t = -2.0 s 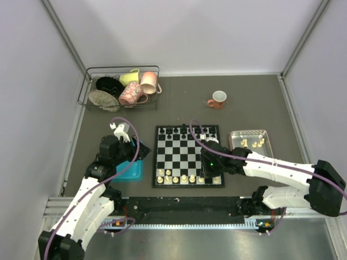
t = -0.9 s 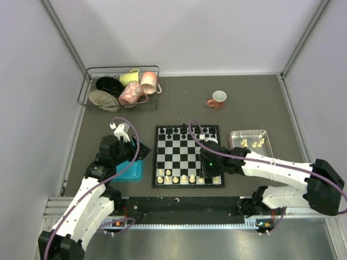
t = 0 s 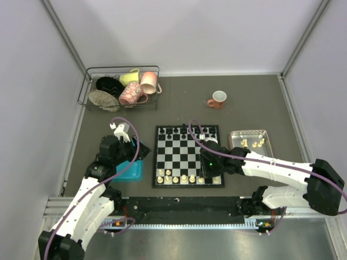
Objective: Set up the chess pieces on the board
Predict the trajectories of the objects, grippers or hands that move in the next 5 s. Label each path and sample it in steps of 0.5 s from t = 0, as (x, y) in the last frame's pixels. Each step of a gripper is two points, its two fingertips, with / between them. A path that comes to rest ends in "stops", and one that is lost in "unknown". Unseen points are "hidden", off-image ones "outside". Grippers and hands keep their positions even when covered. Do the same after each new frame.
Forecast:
white chess knight: (245, 144) (245, 144) (245, 144) (245, 144) (245, 144) (245, 144) (245, 145) (245, 146) (245, 144) (243, 135) (224, 135)
robot's left gripper: (143, 150)/(151, 149) (143, 150)/(151, 149) (143, 150)/(151, 149) (143, 150)/(151, 149) (143, 150)/(151, 149) (143, 150)/(151, 149) (144, 150)/(151, 149) (144, 150)/(151, 149) (144, 150)/(151, 149) (145, 151)/(152, 150) (157, 145)/(163, 147)
robot's right gripper: (201, 176)/(202, 176) (200, 175)/(202, 175) (200, 176)/(202, 175) (198, 176)/(204, 175) (211, 154)/(218, 154) (245, 140)/(252, 142) (244, 143)/(249, 145) (245, 145)/(250, 146) (244, 146)/(247, 147) (245, 138)/(248, 140) (222, 135)/(224, 135)

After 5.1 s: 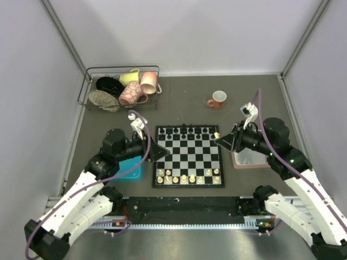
white chess knight: (217, 136) (208, 154) (208, 153) (207, 154) (208, 154) (208, 154) (207, 156) (210, 164) (215, 175) (214, 175) (209, 177)
robot's left gripper: (165, 148)/(170, 151) (179, 148)/(183, 151) (196, 147)/(199, 149) (201, 148)/(204, 149) (202, 150)/(206, 150) (205, 150)/(206, 151) (205, 152)/(206, 152) (203, 153)/(204, 153) (214, 174)/(215, 175) (213, 173)/(214, 174) (209, 174)/(209, 175)
robot's right gripper: (216, 140)/(219, 139) (208, 161)/(209, 159) (208, 157)/(210, 155) (207, 157)/(208, 155) (206, 157)/(208, 155) (207, 157)/(208, 154) (206, 159)/(210, 152) (224, 138)/(232, 133) (242, 133)/(252, 132) (244, 135)/(255, 135) (244, 135)/(254, 136)

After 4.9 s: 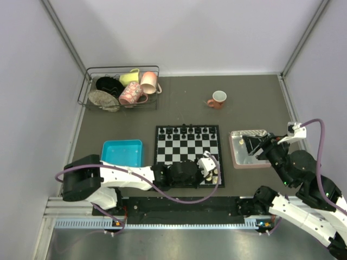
robot's left gripper: (209, 174)/(210, 175) (210, 174)/(210, 176) (210, 175)/(210, 177) (209, 176)/(210, 177) (209, 176)/(211, 178) (209, 176)/(211, 179) (206, 160)/(210, 166) (164, 140)/(171, 144) (162, 145)/(168, 149) stops
robot's right gripper: (244, 135)/(254, 136) (242, 137)/(253, 137) (242, 137)/(253, 138) (242, 137)/(253, 138) (242, 138)/(253, 138) (242, 138)/(253, 139) (241, 140)/(252, 140) (207, 166)/(215, 157) (206, 172)/(210, 161) (208, 179)/(210, 169) (210, 181)/(210, 176)

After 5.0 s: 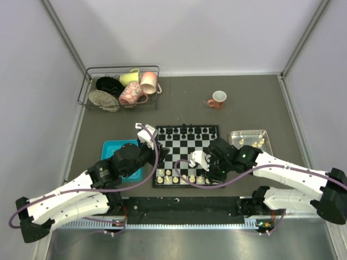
white chess knight: (209, 180) (209, 180) (209, 180) (209, 180) (209, 180) (208, 178) (206, 145) (209, 160) (210, 171) (209, 176) (209, 179)
robot's left gripper: (162, 145)/(169, 149) (162, 146)/(168, 150) (161, 146)/(168, 150) (161, 146)/(167, 150) (160, 146)/(167, 150) (157, 144)/(164, 147) (154, 143)/(160, 146) (153, 144)/(159, 146) (152, 146)/(158, 149) stops
robot's right gripper: (210, 181)/(210, 176) (210, 182)/(210, 177) (209, 182)/(209, 177) (208, 182)/(208, 179) (207, 181)/(207, 180) (207, 178)/(207, 178) (208, 145)/(208, 144) (212, 157)/(212, 157) (214, 171)/(215, 171) (209, 173)/(210, 174) (210, 176)/(211, 176)

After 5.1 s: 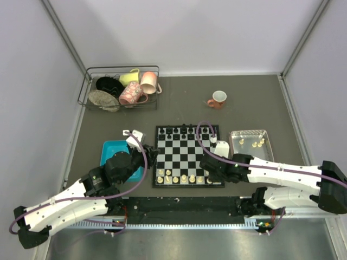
robot's right gripper: (210, 177)/(211, 177) (209, 177)/(210, 177) (209, 176)/(210, 176) (209, 176)/(210, 176) (208, 176)/(211, 176) (208, 176)/(211, 176) (218, 159)/(222, 160) (242, 141)/(246, 142) (241, 140)/(243, 141) stops

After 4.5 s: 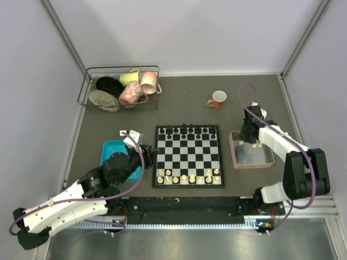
white chess pawn: (241, 142) (239, 139) (237, 136) (212, 152) (201, 166) (200, 170) stops
robot's right gripper: (241, 139)/(244, 140) (242, 140)/(243, 140) (244, 136)/(244, 136) (206, 152)/(206, 151) (202, 167)/(202, 167) (200, 169)/(201, 169) stops

